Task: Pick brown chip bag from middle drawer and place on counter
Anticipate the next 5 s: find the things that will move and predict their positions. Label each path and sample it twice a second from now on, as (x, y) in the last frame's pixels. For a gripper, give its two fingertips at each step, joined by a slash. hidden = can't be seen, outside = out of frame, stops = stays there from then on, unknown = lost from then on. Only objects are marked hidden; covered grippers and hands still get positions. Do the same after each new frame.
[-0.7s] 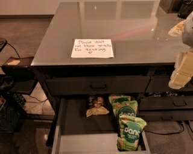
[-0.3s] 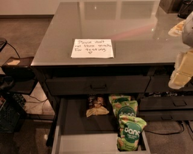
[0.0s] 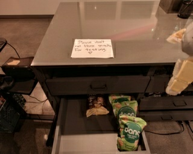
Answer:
robot gripper: (167, 40)/(168, 92) (151, 61)/(148, 109) (133, 79)/(129, 124) (121, 89)/(117, 133) (121, 90)/(116, 133) (120, 92)/(114, 133) (114, 94)/(108, 131) (110, 95)/(103, 129) (109, 98)/(101, 130) (107, 101)/(99, 132) (103, 103)/(95, 132)

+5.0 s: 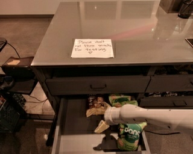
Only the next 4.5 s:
brown chip bag: (97, 105) (97, 105) (97, 105) (97, 105) (97, 105) (97, 105) (96, 105) (95, 105) (93, 106) (91, 108)
robot gripper: (103, 103)/(95, 132) (102, 102)/(95, 127) (101, 102)/(94, 122) (101, 102)/(95, 118) (101, 101)/(96, 116) (101, 102)/(97, 115) (100, 104)/(96, 113) (98, 107)/(96, 111) (97, 108)/(95, 111) (95, 110)/(94, 113)

